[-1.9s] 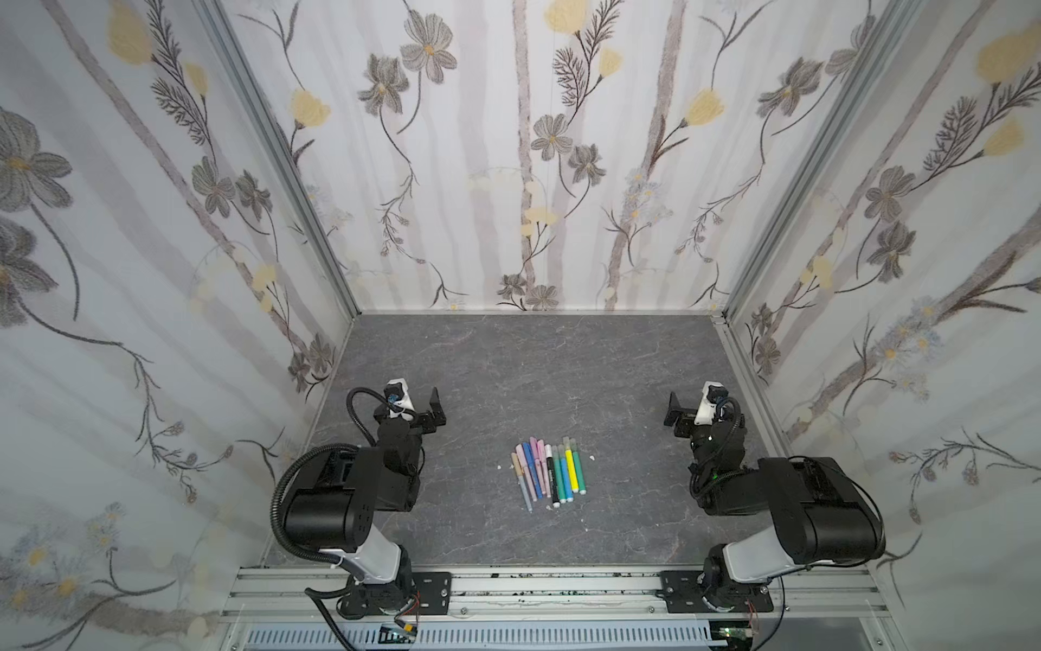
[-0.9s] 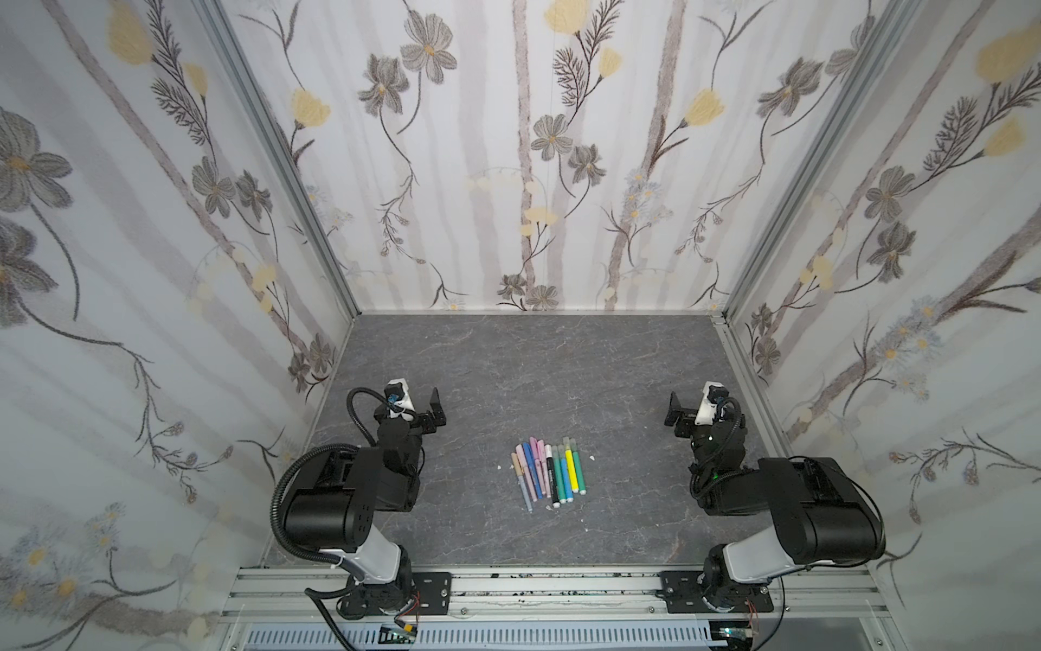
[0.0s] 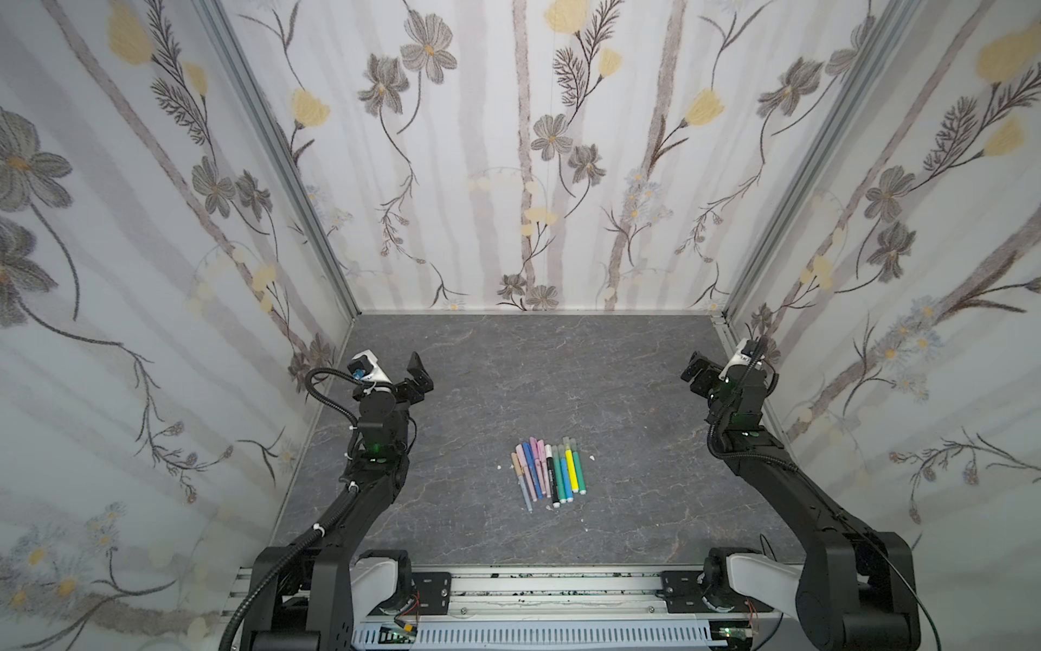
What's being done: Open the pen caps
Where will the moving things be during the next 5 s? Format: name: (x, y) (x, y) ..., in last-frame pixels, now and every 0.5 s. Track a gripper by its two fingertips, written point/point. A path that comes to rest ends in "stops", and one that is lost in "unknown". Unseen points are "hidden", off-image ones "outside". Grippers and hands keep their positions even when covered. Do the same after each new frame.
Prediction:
light green marker: (579, 469) (579, 469) (579, 469) (579, 469) (583, 469) (588, 469) (599, 459) (605, 439) (597, 427) stops
clear cap of green marker: (574, 444) (574, 444) (574, 444) (574, 444) (577, 444) (580, 443) (589, 433) (593, 412) (587, 400) stops
left gripper: (415, 352)/(372, 353) (434, 373)/(418, 381) (444, 392)/(431, 392) (445, 396)/(433, 392) (446, 398)/(434, 393) (457, 393)/(445, 387) (500, 392)/(490, 387) (562, 400)/(556, 400) (590, 403)/(585, 405) stops
right gripper: (695, 352)/(727, 363) (621, 409)/(634, 412) (586, 448)/(599, 449) (577, 459)/(590, 459) (577, 467)/(588, 466) (582, 468)/(592, 466) (593, 456)/(601, 454) (598, 435)/(606, 432) (590, 424)/(599, 421) stops

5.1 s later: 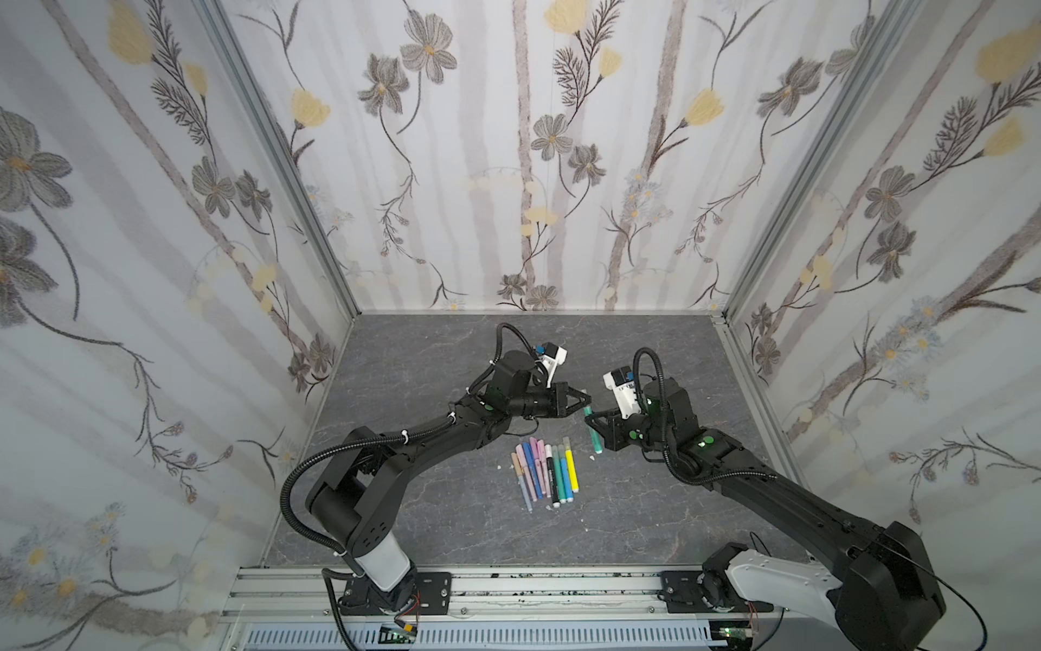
light green marker: (594, 426) (592, 426) (590, 422) (603, 451) (626, 452) stops
clear cap of green marker: (586, 399) (586, 399) (584, 394) (576, 363) hidden hidden hidden hidden hidden (540, 376) (540, 376)
left gripper: (590, 397)/(589, 400) (590, 399)/(589, 400) (589, 392)/(587, 395) (579, 361)/(577, 365) (550, 352)/(548, 355) (545, 358)/(543, 361) (543, 371)/(540, 373) (544, 373)/(538, 374) (545, 374)/(535, 376) (548, 373)/(538, 374) (542, 347)/(534, 347)
right gripper: (586, 423)/(594, 420) (581, 425)/(592, 420) (579, 420)/(590, 417) (594, 451)/(603, 446) (620, 456)/(628, 454) (625, 456)/(633, 454) (623, 454)/(631, 452) (622, 456)/(633, 454) (621, 457)/(634, 456) (618, 441)/(631, 441) (581, 448)/(594, 448)

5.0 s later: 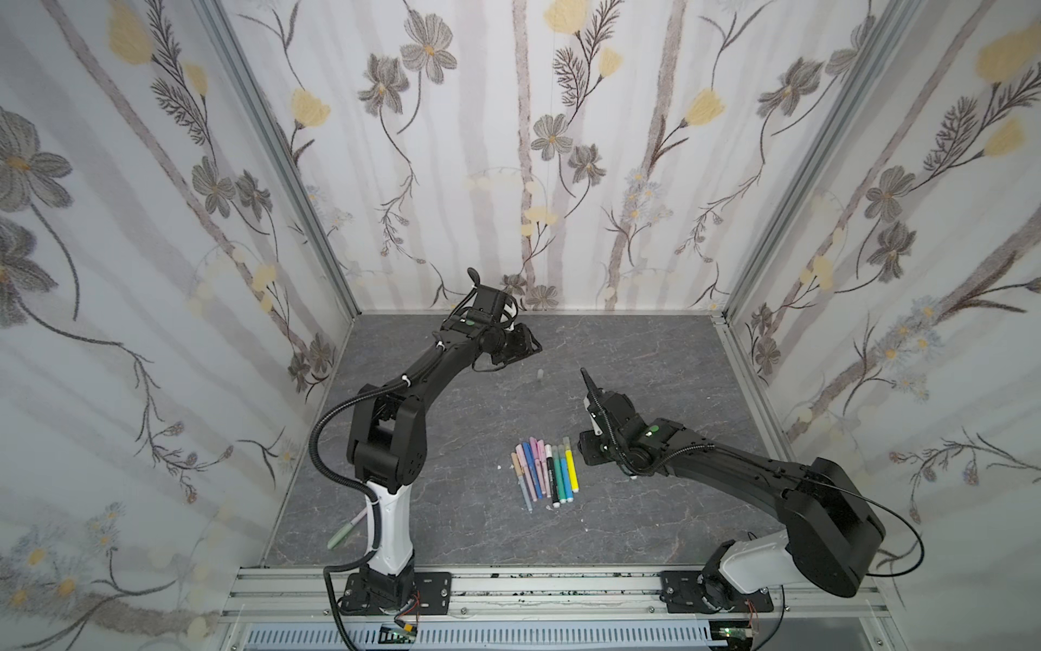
yellow marker: (571, 467) (571, 467) (571, 467) (576, 467) (592, 462) (605, 437) (595, 430) (591, 422) stops
clear cap of yellow marker: (568, 443) (568, 443) (568, 443) (569, 443) (582, 439) (596, 411) (585, 404) (582, 395) stops
left gripper: (542, 347)/(534, 347) (502, 370)/(494, 368) (493, 378)/(485, 375) (493, 382)/(485, 379) (510, 380)/(502, 378) (553, 394)/(546, 396) (572, 398)/(565, 400) (584, 397)/(578, 398) stops
right gripper: (581, 448)/(594, 448) (567, 461)/(580, 460) (566, 468)/(577, 466) (570, 470)/(580, 468) (585, 464)/(595, 462) (598, 436)/(606, 432) (589, 428)/(597, 425) (585, 421)/(593, 418) stops

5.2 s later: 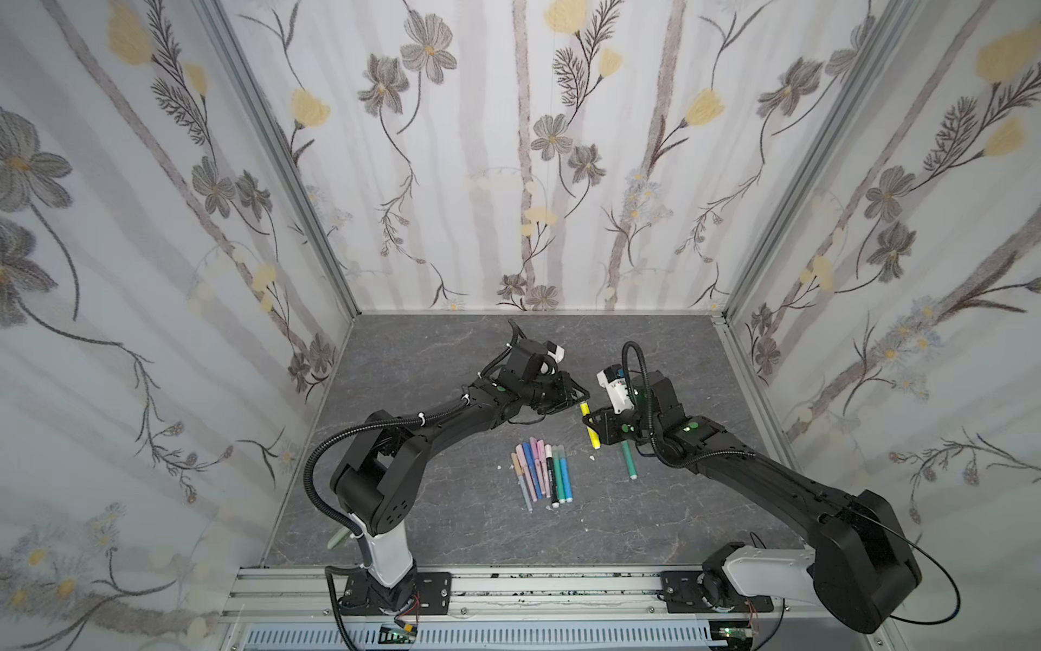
yellow marker: (590, 422) (591, 422) (593, 422) (599, 436) (610, 453) stops
clear cap of yellow marker: (582, 395) (583, 395) (585, 395) (577, 385) (546, 372) (508, 381) (496, 391) (498, 389) (500, 388) (512, 383) (524, 378)
left gripper: (589, 394)/(586, 397) (590, 394)/(588, 397) (591, 394)/(589, 397) (583, 383)/(581, 387) (550, 370)/(548, 374) (511, 380)/(509, 383) (499, 390)/(497, 393) (501, 387)/(499, 391) (503, 386)/(502, 390) (515, 382)/(514, 385) (527, 377)/(526, 380)
right gripper: (582, 420)/(592, 417) (581, 420)/(592, 417) (582, 421)/(593, 417) (588, 434)/(599, 431) (600, 454)/(611, 451) (607, 454)/(617, 452) (605, 452)/(616, 450) (607, 455)/(619, 453) (608, 456)/(621, 455) (606, 449)/(619, 449) (604, 443)/(617, 443)

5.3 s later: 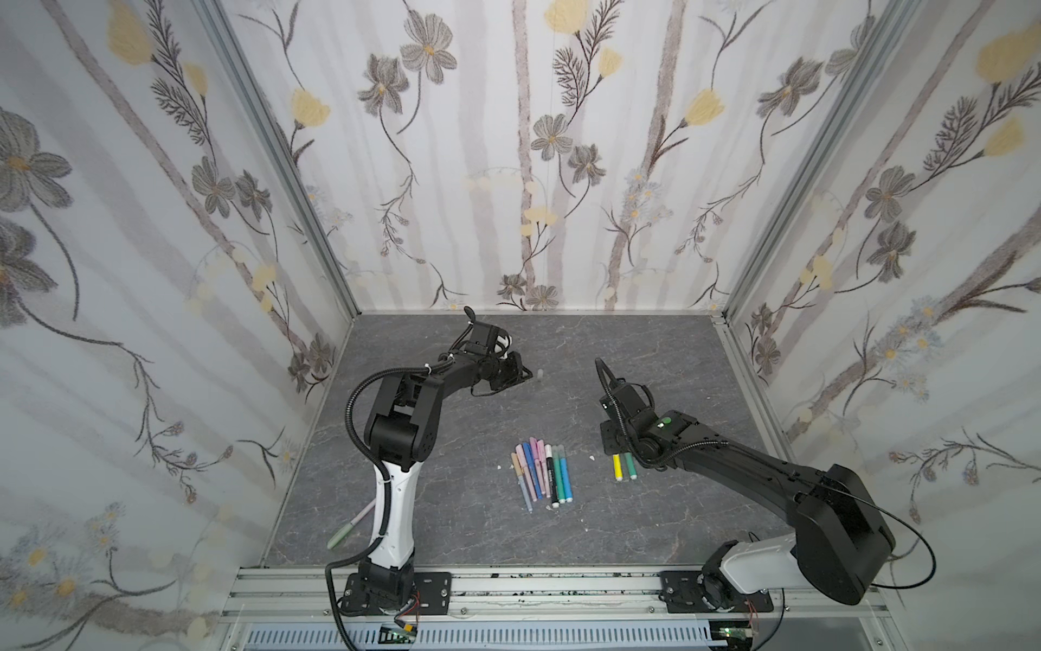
light blue marker: (566, 475) (566, 475) (566, 475) (566, 475) (569, 476) (572, 477) (581, 467) (587, 445) (587, 434) stops
clear cap of blue marker: (561, 451) (561, 451) (561, 451) (561, 451) (563, 451) (564, 451) (572, 442) (578, 419) (577, 407) stops
left gripper: (534, 374)/(532, 378) (537, 377)/(535, 381) (538, 376)/(532, 382) (525, 373)/(518, 376) (517, 376)/(510, 380) (510, 381)/(503, 384) (533, 395)/(527, 398) (566, 408)/(560, 412) (581, 406)/(575, 409) stops
right gripper: (603, 439)/(616, 439) (600, 442)/(613, 442) (590, 447)/(603, 447) (565, 463)/(576, 463) (564, 471)/(575, 470) (566, 478)/(576, 476) (575, 466)/(585, 464) (580, 438)/(590, 437) (577, 425)/(587, 423) stops

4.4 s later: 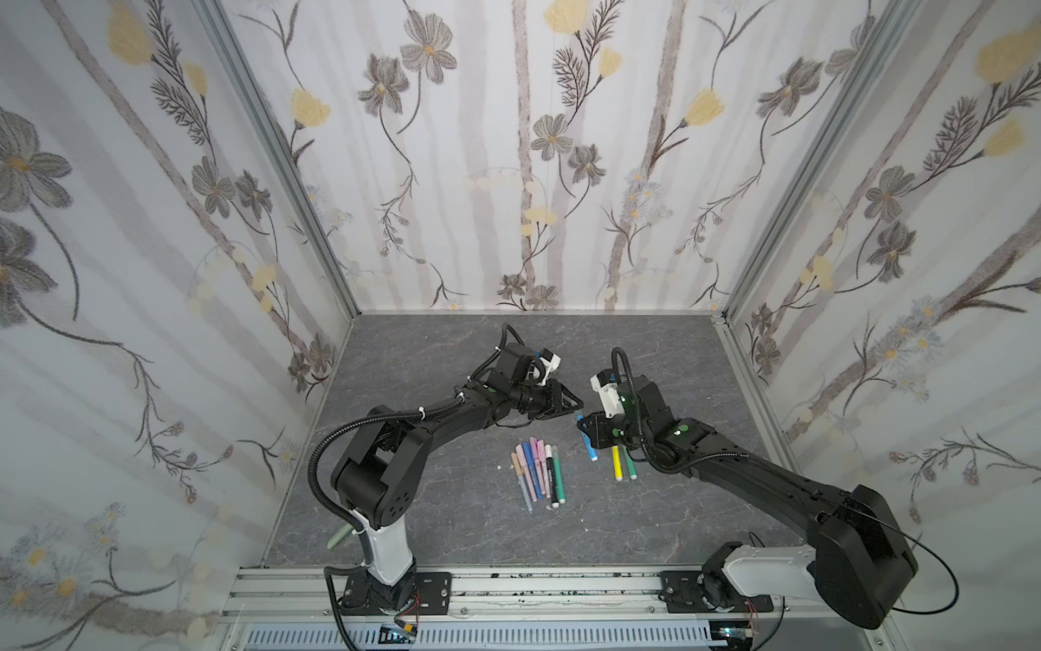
light blue marker: (586, 433) (584, 432) (584, 430) (583, 428) (582, 425) (581, 427) (585, 446) (602, 460) (608, 455) stops
clear cap of blue marker: (576, 405) (576, 404) (575, 403) (574, 400) (574, 397) (573, 395) (561, 378) (538, 379) (520, 397) stops
left gripper: (584, 404)/(577, 407) (585, 404)/(579, 407) (584, 401)/(580, 405) (582, 398)/(580, 401) (581, 394)/(579, 398) (579, 393)/(578, 396) (568, 376)/(566, 379) (543, 377)/(542, 381) (523, 396)/(522, 399) stops
right gripper: (577, 425)/(586, 422) (576, 423)/(586, 422) (576, 425)/(586, 423) (575, 426)/(585, 423) (574, 426)/(583, 423) (572, 429)/(583, 426) (578, 448)/(588, 445) (596, 463)/(605, 461) (600, 459)/(611, 458) stops

